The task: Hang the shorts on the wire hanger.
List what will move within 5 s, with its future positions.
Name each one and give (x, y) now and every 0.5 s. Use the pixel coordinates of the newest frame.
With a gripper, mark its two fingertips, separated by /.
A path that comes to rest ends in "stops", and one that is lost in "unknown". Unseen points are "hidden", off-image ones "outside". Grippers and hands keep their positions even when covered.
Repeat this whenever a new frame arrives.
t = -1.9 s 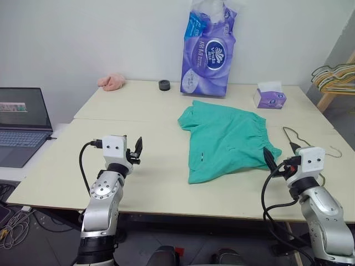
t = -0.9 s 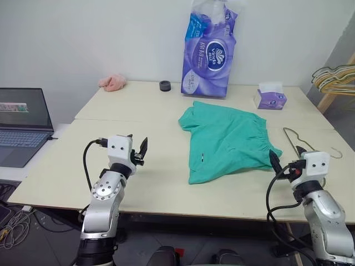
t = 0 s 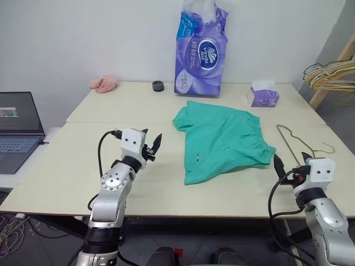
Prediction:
green shorts: (220, 140) (215, 140) (207, 138) (205, 135) (204, 134) (202, 136) (191, 148) (195, 165) (197, 177) (197, 184) (196, 187)
olive green wire hanger: (303, 150) (297, 147) (289, 144) (286, 143) stops
left gripper: (148, 129)/(161, 134) (188, 156)/(198, 177) (192, 164)/(202, 181) (190, 168)/(192, 170) (186, 161)/(187, 163) (180, 165)/(182, 167) (165, 191)/(166, 192) (157, 209)/(162, 219) (158, 217)/(164, 235) (179, 200)/(178, 228) (190, 153)/(199, 173)
right gripper: (275, 154)/(302, 152) (247, 177)/(267, 158) (241, 187)/(258, 165) (258, 176)/(268, 154) (254, 164)/(250, 145) (242, 155)/(239, 143) (233, 156)/(232, 154) (242, 182)/(241, 181) (252, 200)/(249, 192) (268, 190)/(266, 165) (275, 153)/(293, 143)

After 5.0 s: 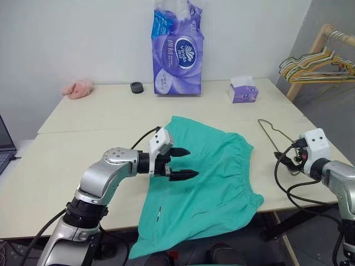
olive green wire hanger: (285, 143) (279, 141) (277, 141) (269, 135) (230, 126) (214, 130) (201, 134) (200, 131) (205, 140) (209, 148) (212, 154)
left gripper: (190, 153)/(199, 173) (195, 157)/(202, 179) (196, 157)/(204, 179) (178, 128)/(191, 143) (167, 114)/(179, 125) (171, 138)/(178, 146) (174, 158)/(176, 162) (175, 156)/(176, 158) (176, 157)/(177, 160) (180, 160)/(181, 163) (183, 163)/(184, 166)
right gripper: (275, 153)/(293, 143) (286, 162)/(299, 149) (286, 164)/(290, 161) (283, 162)/(286, 156) (264, 138)/(265, 133) (248, 136)/(249, 132) (236, 135)/(235, 132) (233, 151)/(236, 136) (238, 159)/(250, 136) (236, 167)/(242, 154) (234, 174)/(236, 171)

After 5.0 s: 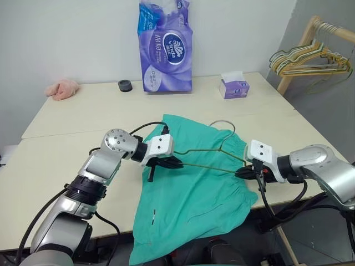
olive green wire hanger: (211, 154) (216, 152) (247, 153) (288, 174) (282, 171) (288, 169) (275, 162) (264, 162) (250, 153) (237, 143) (223, 147)
left gripper: (183, 163)/(184, 166) (187, 153)/(189, 165) (169, 126)/(176, 134) (182, 152)/(185, 163) (185, 153)/(188, 165) (184, 153)/(186, 165) (184, 152)/(187, 164) (184, 151)/(187, 163) (184, 150)/(187, 162) (185, 146)/(187, 161) (190, 140)/(189, 160)
right gripper: (234, 175)/(236, 172) (237, 177)/(238, 174) (257, 183)/(259, 181) (289, 213)/(291, 211) (285, 212)/(288, 209) (289, 210)/(292, 207) (278, 202)/(280, 199) (269, 200)/(272, 198) (256, 189)/(259, 187) (247, 176)/(249, 174) (240, 173)/(242, 170)

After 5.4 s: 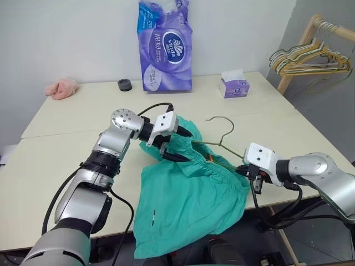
green shorts: (185, 188) (186, 189) (186, 191) (187, 191) (186, 191) (185, 190) (190, 190) (200, 188) (208, 186) (211, 182) (213, 182)
olive green wire hanger: (212, 149) (213, 152) (214, 155) (214, 156) (213, 153) (211, 149) (210, 145) (207, 145) (205, 149) (210, 152) (213, 153)
left gripper: (193, 136)/(190, 160) (191, 146)/(190, 163) (189, 157)/(191, 164) (188, 161)/(191, 163) (186, 158)/(188, 161) (184, 155)/(186, 158) (183, 154)/(185, 156) (179, 157)/(181, 159) (176, 160)/(178, 162) (181, 159)/(183, 161) (184, 160)/(186, 162)
right gripper: (235, 171)/(236, 168) (237, 171)/(238, 165) (240, 171)/(240, 163) (242, 176)/(247, 162) (235, 187)/(246, 177) (228, 197)/(245, 191) (238, 189)/(245, 185) (251, 177)/(253, 175) (257, 166)/(259, 164) (250, 155)/(253, 151) (248, 162)/(254, 151)

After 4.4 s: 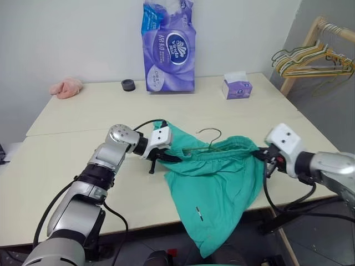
green shorts: (210, 182) (212, 182) (214, 183) (213, 183) (212, 182) (213, 181) (214, 181) (215, 181) (217, 181) (227, 180) (260, 168)
olive green wire hanger: (209, 152) (213, 153) (216, 154) (215, 156) (215, 157) (220, 157) (225, 156) (227, 153) (231, 154) (252, 152) hidden
left gripper: (180, 159)/(182, 161) (184, 160)/(185, 162) (187, 161)/(189, 163) (186, 162)/(188, 165) (186, 156)/(190, 165) (182, 149)/(186, 162) (181, 150)/(183, 157) (182, 148)/(184, 150) (176, 137)/(179, 145) (195, 132)/(199, 145) (236, 130)/(241, 145)
right gripper: (251, 154)/(253, 151) (249, 161)/(254, 151) (247, 168)/(255, 151) (234, 170)/(241, 156) (233, 171)/(237, 164) (239, 172)/(241, 168) (245, 172)/(247, 170) (246, 173)/(248, 171) (249, 175)/(252, 174) (262, 182)/(264, 180) outside

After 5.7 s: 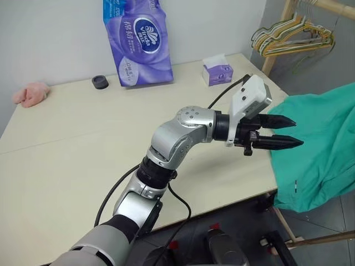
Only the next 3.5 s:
green shorts: (325, 145) (336, 145) (339, 148) (339, 147) (339, 146) (337, 146) (335, 155) (345, 202)
left gripper: (296, 124)/(304, 142) (317, 111)/(325, 131) (338, 101)/(347, 122) (350, 82)/(354, 104) (352, 74)/(354, 97) (346, 77)/(353, 99) (205, 106)/(216, 115) (141, 123)/(154, 124)
right gripper: outside outside outside outside outside outside (267, 108)/(301, 100) (227, 127)/(250, 120)

